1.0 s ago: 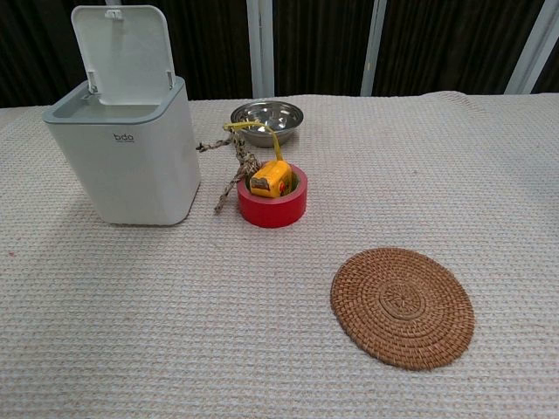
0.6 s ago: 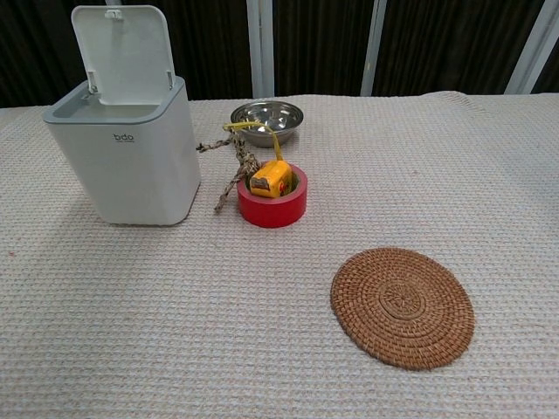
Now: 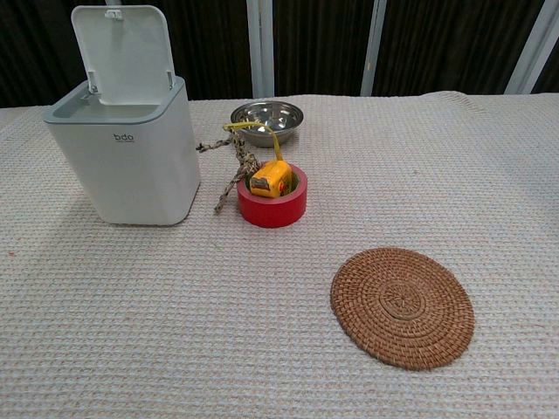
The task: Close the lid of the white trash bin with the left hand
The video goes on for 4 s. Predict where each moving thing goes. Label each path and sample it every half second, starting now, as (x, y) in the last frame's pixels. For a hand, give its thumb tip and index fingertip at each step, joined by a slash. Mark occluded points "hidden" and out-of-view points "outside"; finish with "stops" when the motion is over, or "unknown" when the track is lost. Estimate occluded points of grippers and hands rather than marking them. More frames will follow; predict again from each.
white trash bin lid: (125, 55) (125, 55) (125, 55) (129, 54) (125, 60) (109, 77) (111, 94) (117, 100) (118, 100)
left hand: outside outside (74, 3)/(80, 0) (99, 29)/(115, 5) (90, 31)/(115, 23) (73, 49)/(109, 61) (78, 75)/(119, 93) (83, 89)/(125, 107) (81, 91)/(124, 108)

